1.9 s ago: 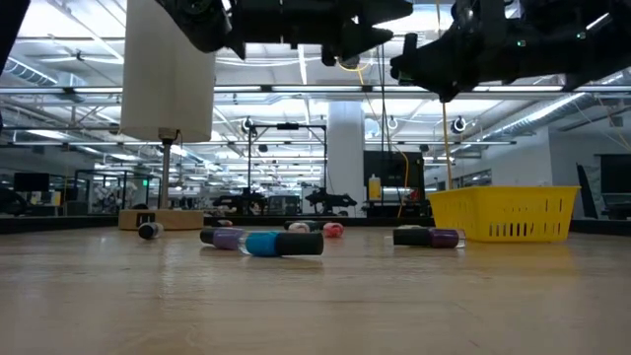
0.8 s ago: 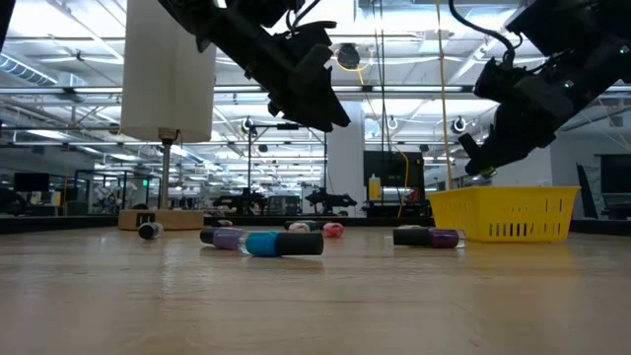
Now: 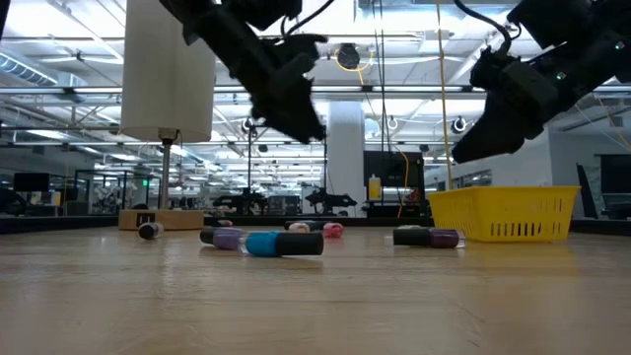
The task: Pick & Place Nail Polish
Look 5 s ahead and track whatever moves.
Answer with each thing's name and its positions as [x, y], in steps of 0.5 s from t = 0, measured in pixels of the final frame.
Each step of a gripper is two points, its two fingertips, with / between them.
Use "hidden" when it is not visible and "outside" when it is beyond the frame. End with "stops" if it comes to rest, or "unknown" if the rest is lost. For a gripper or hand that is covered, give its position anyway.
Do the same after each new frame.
robot's left gripper: [309, 145]/[321, 140] [139, 189]/[166, 195] [110, 219]/[152, 225] [119, 230]/[160, 234] [124, 230]/[155, 237] [112, 226]/[140, 236] [106, 242]/[135, 250] [107, 244]/[128, 249] [115, 246]/[121, 248] [118, 246]/[122, 247] [104, 247]/[104, 248]
robot's right gripper: [460, 141]/[461, 149] [449, 124]/[450, 133] stops

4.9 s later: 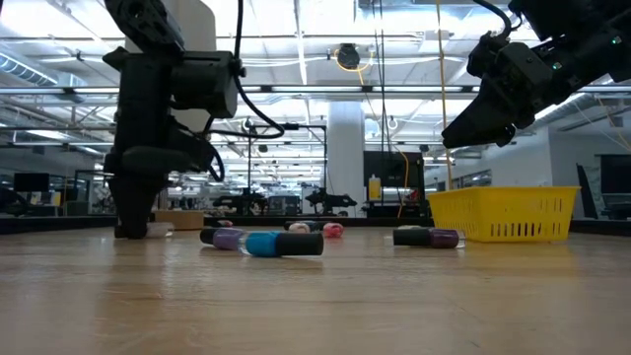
pale pink nail polish bottle: [144, 231] [127, 231] [174, 189] [220, 149] [268, 120] [315, 91] [354, 69] [358, 74] [362, 79] [385, 77] [407, 75]
robot's left gripper: [111, 247]/[112, 248] [102, 246]/[100, 248] [136, 227]/[134, 227] [232, 146]/[232, 144] [307, 96]/[306, 94] [351, 94]/[351, 93] [360, 76]/[360, 74] [361, 71]/[361, 69] [365, 84]/[366, 83] [391, 94]/[391, 92] [417, 78]/[417, 76]
robot's right gripper: [451, 125]/[452, 135] [451, 125]/[452, 135] [452, 126]/[453, 136] [452, 126]/[452, 136] [450, 124]/[451, 134] [450, 123]/[451, 133] [449, 123]/[450, 133] [449, 123]/[450, 133] [439, 109]/[441, 117] [418, 59]/[417, 75] [404, 57]/[403, 77]

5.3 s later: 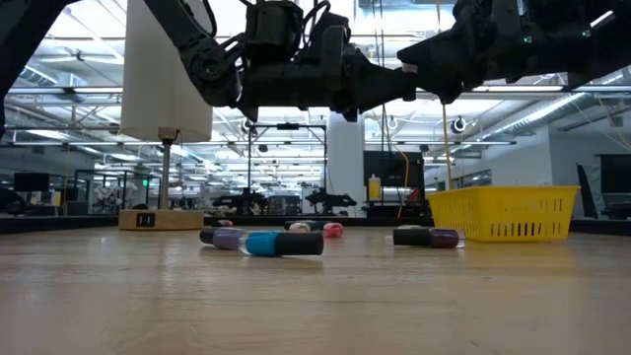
pale pink nail polish bottle: [409, 76] [408, 77] [422, 97] [439, 123] [456, 149] [484, 187] hidden hidden hidden hidden hidden
red nail polish bottle: [217, 223] [217, 223] [217, 223] [217, 223] [217, 223] [217, 223] [217, 223] [217, 223] [217, 223] [221, 223] [234, 216]
robot's left gripper: [417, 82]/[417, 79] [417, 83]/[417, 80] [414, 96]/[418, 86] [411, 104]/[422, 81] [364, 138]/[381, 133] [320, 175]/[336, 179] [310, 176]/[328, 180] [218, 188]/[247, 192] [192, 230]/[226, 237] [204, 235]/[224, 239] [213, 238]/[217, 239]
robot's right gripper: [406, 54]/[403, 70] [405, 58]/[404, 66] [405, 63]/[404, 70] [414, 68]/[413, 75] [449, 126]/[449, 132] [479, 177]/[481, 181] [473, 175]/[476, 181] [438, 111]/[440, 123] stops

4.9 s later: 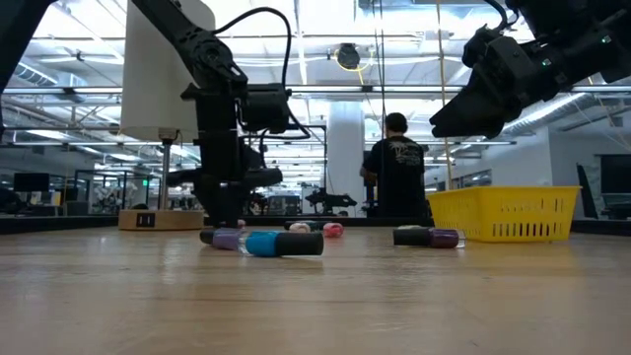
red nail polish bottle: [225, 223] [269, 186] [313, 150] [349, 114] [356, 82] [360, 60] [361, 52] [369, 47] [383, 50] [383, 54] [382, 57]
robot's left gripper: [211, 238]/[218, 239] [236, 232]/[239, 233] [306, 170]/[307, 170] [357, 104]/[357, 102] [365, 66]/[365, 63] [364, 64]/[365, 62] [366, 58]/[366, 56] [375, 55]/[376, 52] [389, 55]/[390, 53] [389, 60]/[389, 57] [385, 67]/[390, 59]
robot's right gripper: [439, 114]/[441, 126] [439, 113]/[441, 126] [439, 113]/[441, 126] [436, 108]/[438, 120] [423, 71]/[421, 88] [407, 44]/[402, 72] [390, 30]/[386, 58] [389, 29]/[385, 56] [388, 31]/[385, 55] [388, 35]/[386, 45] [388, 39]/[386, 49]

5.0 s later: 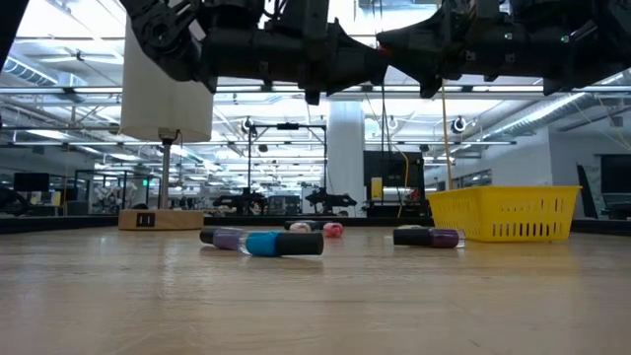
red nail polish bottle: [382, 57] [426, 106] [470, 156] hidden hidden hidden hidden hidden hidden hidden hidden
robot's left gripper: [385, 67]/[390, 59] [369, 83]/[385, 67] [352, 121]/[370, 112] [349, 128]/[366, 120] [348, 129]/[366, 121] [346, 135]/[363, 127] [280, 206]/[309, 197] [256, 234]/[250, 229] [268, 206]/[244, 219] [203, 203]/[181, 198] [199, 242]/[180, 253]
robot's right gripper: [388, 39]/[386, 49] [401, 52]/[399, 62] [461, 127]/[460, 134] [491, 180]/[492, 184] [493, 188]/[494, 193] [452, 147]/[453, 156] [432, 109]/[431, 120] [431, 108]/[431, 119] [432, 109]/[432, 120] stops

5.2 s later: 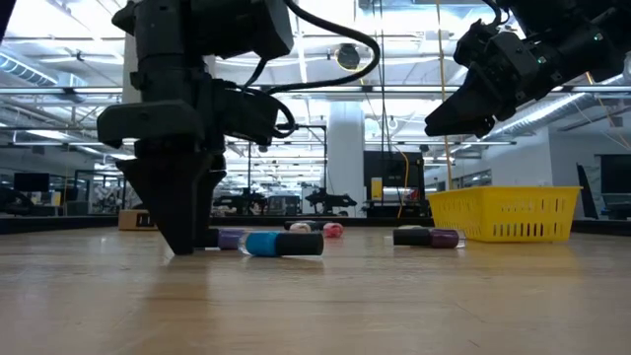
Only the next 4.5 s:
lavender nail polish bottle: [215, 238] [215, 238] [214, 238] [224, 217] [293, 175] [344, 101] [354, 79] [354, 75] [354, 71] [354, 68]
robot's left gripper: [194, 255]/[174, 267] [195, 258]/[179, 267] [192, 261]/[187, 264] [198, 241]/[195, 243] [279, 178]/[278, 179] [354, 112]/[355, 110] [357, 89]/[358, 87] [358, 87]/[358, 85] [358, 82]/[359, 81] [358, 80]/[359, 78]
robot's right gripper: [434, 113]/[434, 123] [435, 113]/[434, 124] [435, 113]/[434, 124] [435, 114]/[434, 125] [435, 114]/[434, 125] [436, 117]/[436, 128] [395, 81]/[396, 92] [376, 55]/[379, 80] [357, 53]/[360, 76] [357, 59]/[359, 71]

